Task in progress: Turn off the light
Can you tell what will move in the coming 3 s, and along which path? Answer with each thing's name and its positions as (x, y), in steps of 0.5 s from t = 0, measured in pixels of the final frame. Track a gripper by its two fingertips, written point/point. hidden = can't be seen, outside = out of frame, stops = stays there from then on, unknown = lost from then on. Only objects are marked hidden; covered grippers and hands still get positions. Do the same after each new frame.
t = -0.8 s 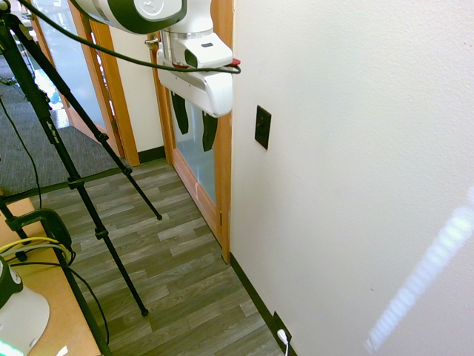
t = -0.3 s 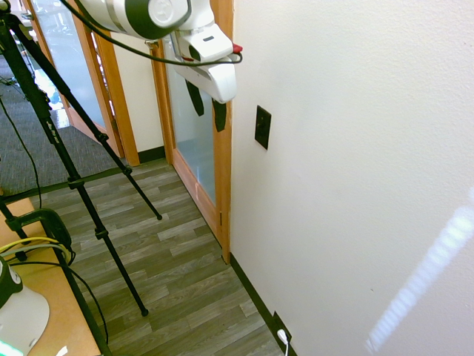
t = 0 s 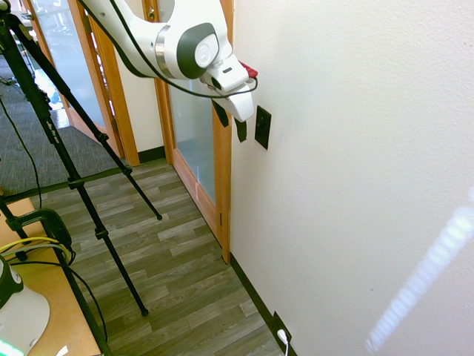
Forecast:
gripper: (243, 138)/(228, 125) (258, 135)/(245, 124) (264, 130)/(251, 120) (263, 127)/(256, 121) (259, 123)/(258, 122) (257, 130)/(257, 130) (255, 135)/(255, 135)

